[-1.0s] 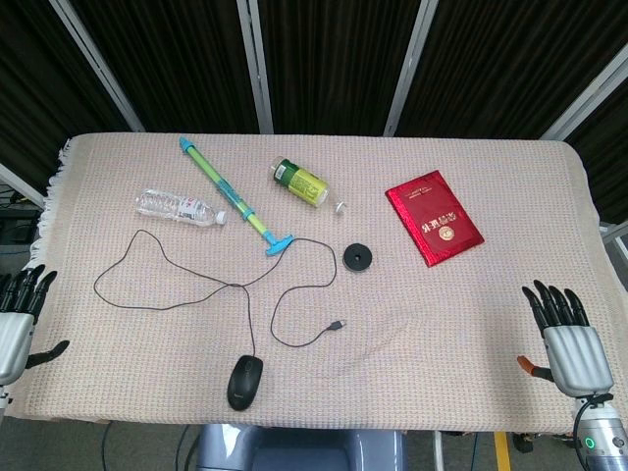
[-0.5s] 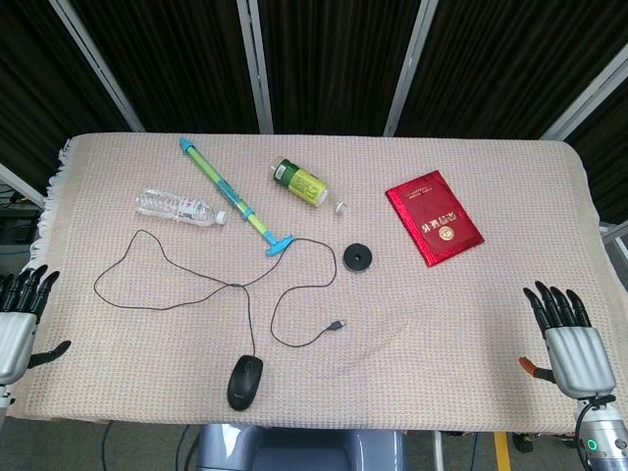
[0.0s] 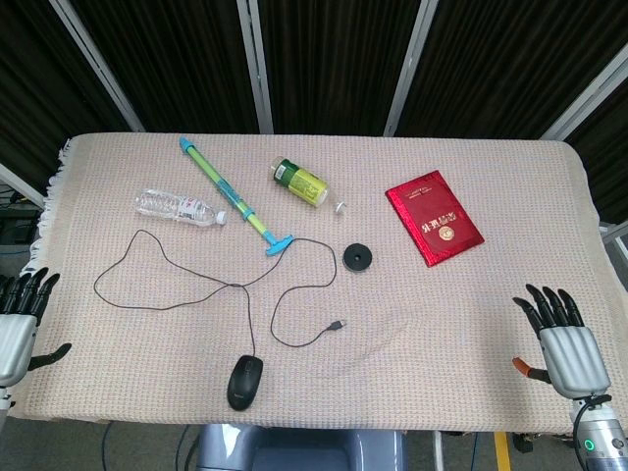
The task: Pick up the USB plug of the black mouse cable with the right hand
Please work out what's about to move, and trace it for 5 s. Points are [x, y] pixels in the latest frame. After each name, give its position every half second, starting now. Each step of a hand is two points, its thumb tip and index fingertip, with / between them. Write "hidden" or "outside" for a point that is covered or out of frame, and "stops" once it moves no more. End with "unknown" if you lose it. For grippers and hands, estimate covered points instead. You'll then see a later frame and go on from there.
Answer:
black USB plug: [337, 325] [337, 325] [337, 325] [337, 325] [337, 325] [337, 325] [337, 325] [334, 325] [339, 314] [347, 306] [355, 305]
left robot hand: [71, 345]/[59, 275] [71, 345]/[59, 276] [75, 347]/[65, 278] [75, 347]/[65, 280] [75, 347]/[65, 281] [75, 347]/[65, 281] [76, 347]/[65, 282] stops
right robot hand: [514, 360]/[513, 299] [451, 342]/[446, 302] [382, 345]/[371, 305] [348, 348]/[338, 312] [339, 341]/[334, 315] [337, 338]/[334, 317] [336, 335]/[333, 319] [331, 332]/[330, 321] [338, 320]/[337, 311] [342, 311]/[343, 301] [350, 308]/[352, 299]

